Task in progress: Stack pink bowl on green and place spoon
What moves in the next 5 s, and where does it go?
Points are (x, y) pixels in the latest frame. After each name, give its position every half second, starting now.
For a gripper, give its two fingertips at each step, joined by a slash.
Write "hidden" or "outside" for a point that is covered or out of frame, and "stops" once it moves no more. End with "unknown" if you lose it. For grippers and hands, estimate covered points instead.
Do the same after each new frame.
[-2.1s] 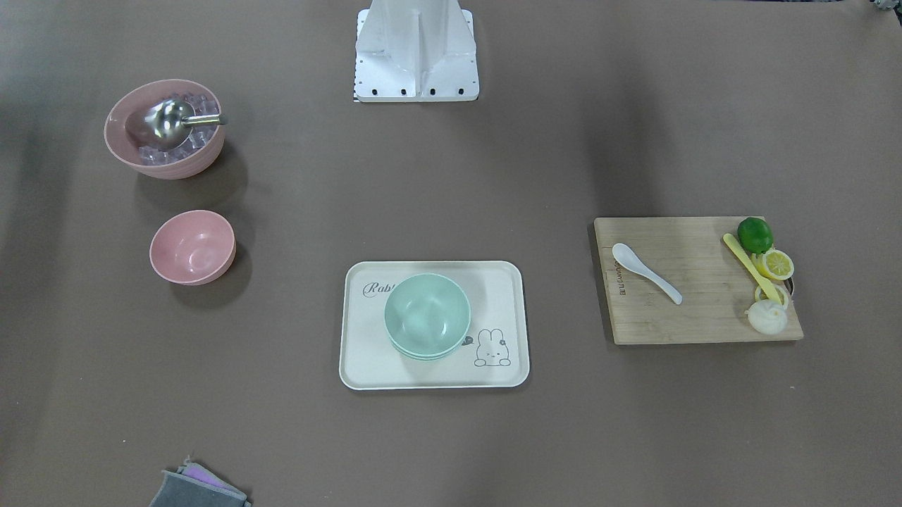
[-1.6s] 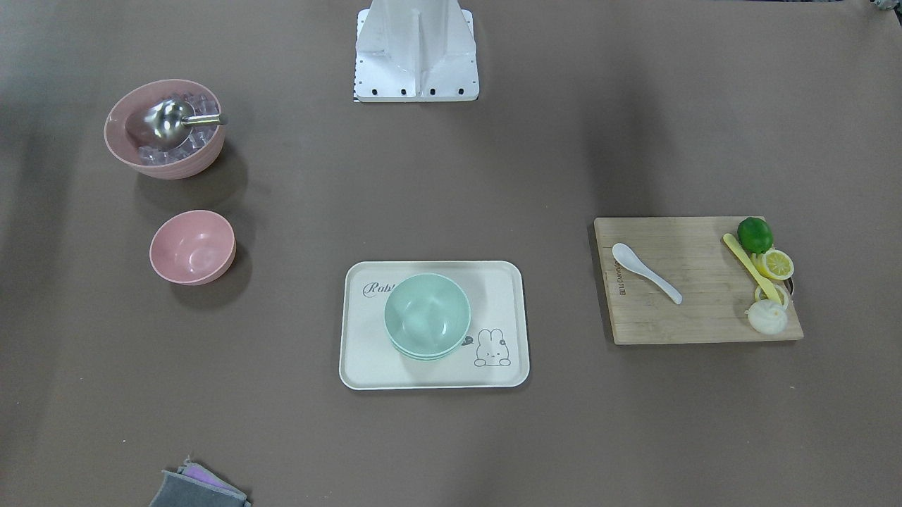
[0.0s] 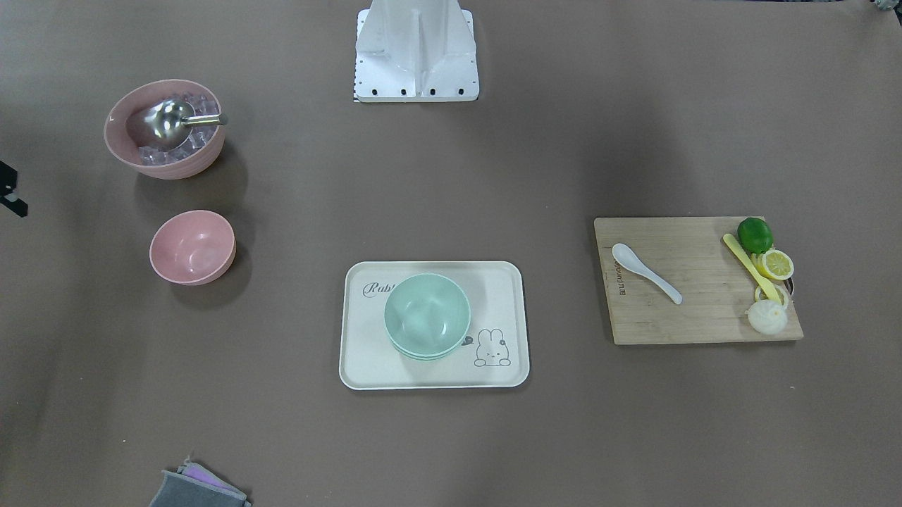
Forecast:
small pink bowl: (192, 248) (192, 248) (192, 248) (194, 256) (213, 264) (264, 276) (337, 289) (405, 301) (419, 307) (428, 311) (428, 312)
robot's right gripper: (27, 214)/outside (138, 249)/(78, 265) (174, 268)/(139, 275) (168, 269)/(150, 272) (158, 274)/(156, 274) (208, 292)/(205, 292) (295, 288)/(292, 288) (368, 309)/(366, 309) (387, 312)/(384, 311) stops

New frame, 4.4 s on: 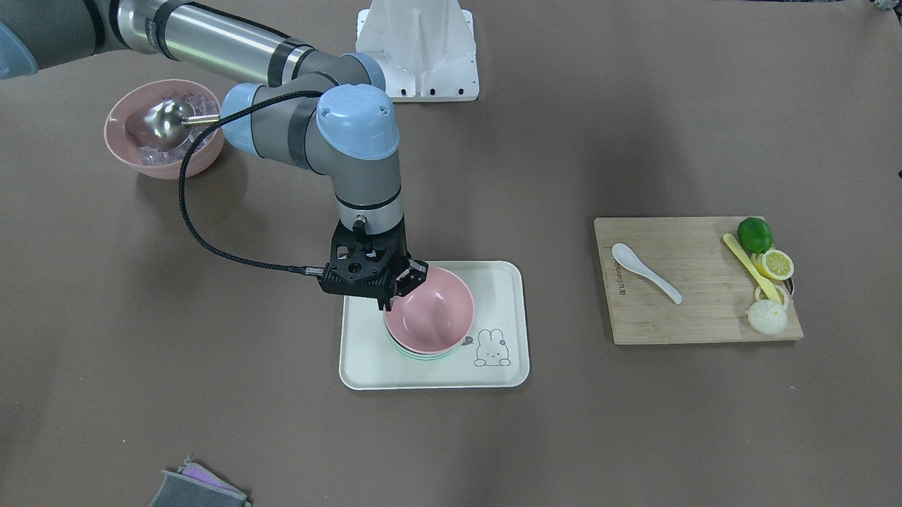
robot's left gripper: outside outside outside outside outside/(889, 196) (858, 235)/(803, 227) (759, 251)/(715, 262) (704, 273)/(667, 294) (683, 284)/(653, 306) (671, 289)/(652, 303) (669, 290)/(652, 301)
robot's right gripper: (387, 312)/(385, 312) (389, 308)/(387, 308) (391, 314)/(388, 314) (409, 323)/(364, 321) (363, 335)/(302, 337) (169, 330)/(100, 346) outside outside outside stops

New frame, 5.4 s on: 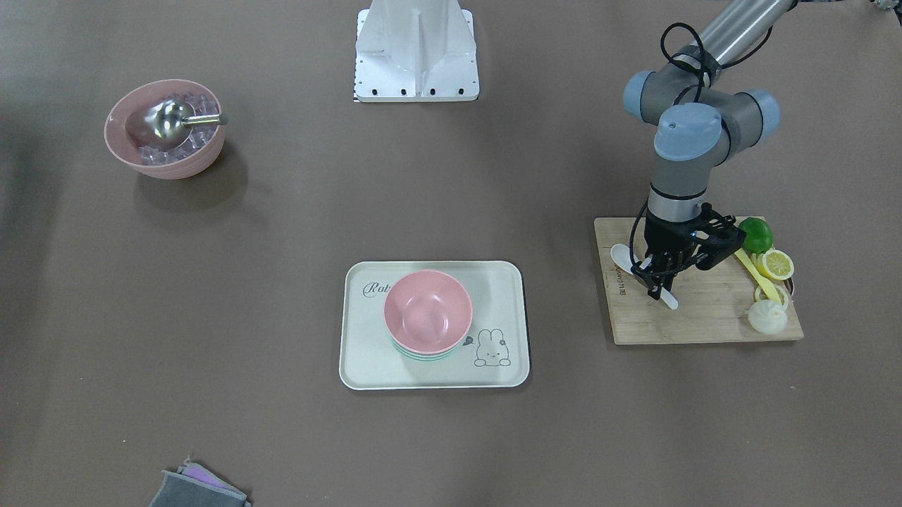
white spoon: (643, 275) (624, 272) (591, 276) (529, 291) (487, 298) (445, 305) (445, 308) stops
robot's left gripper: (663, 292)/(654, 299) (651, 290)/(645, 294) (610, 295)/(604, 299) (547, 323)/(540, 329) (486, 337)/(478, 344) (458, 321)/(450, 327) (456, 313)/(439, 324) (469, 297)/(423, 326) (535, 265)/(481, 283) (733, 241)/(667, 242) outside/(861, 205)

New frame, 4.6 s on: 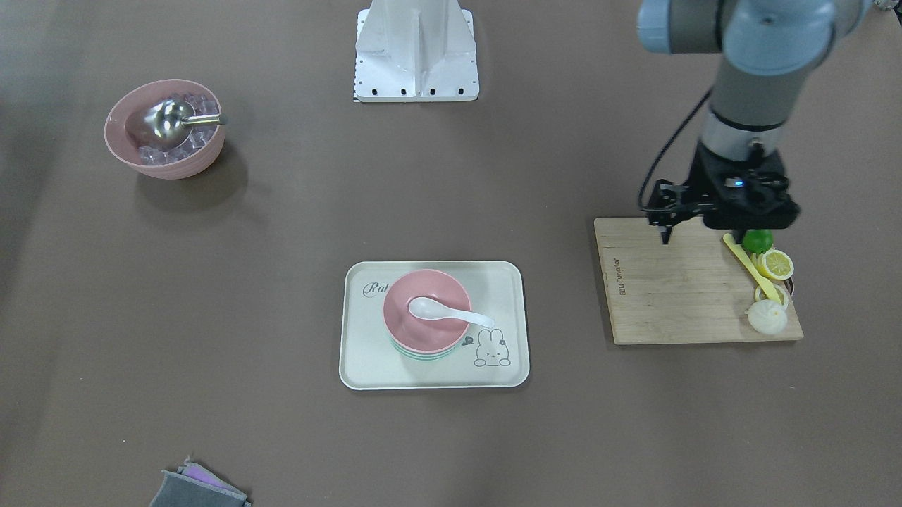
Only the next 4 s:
robot's left gripper: (802, 238)/(733, 233) outside/(887, 203) outside outside outside outside outside stops

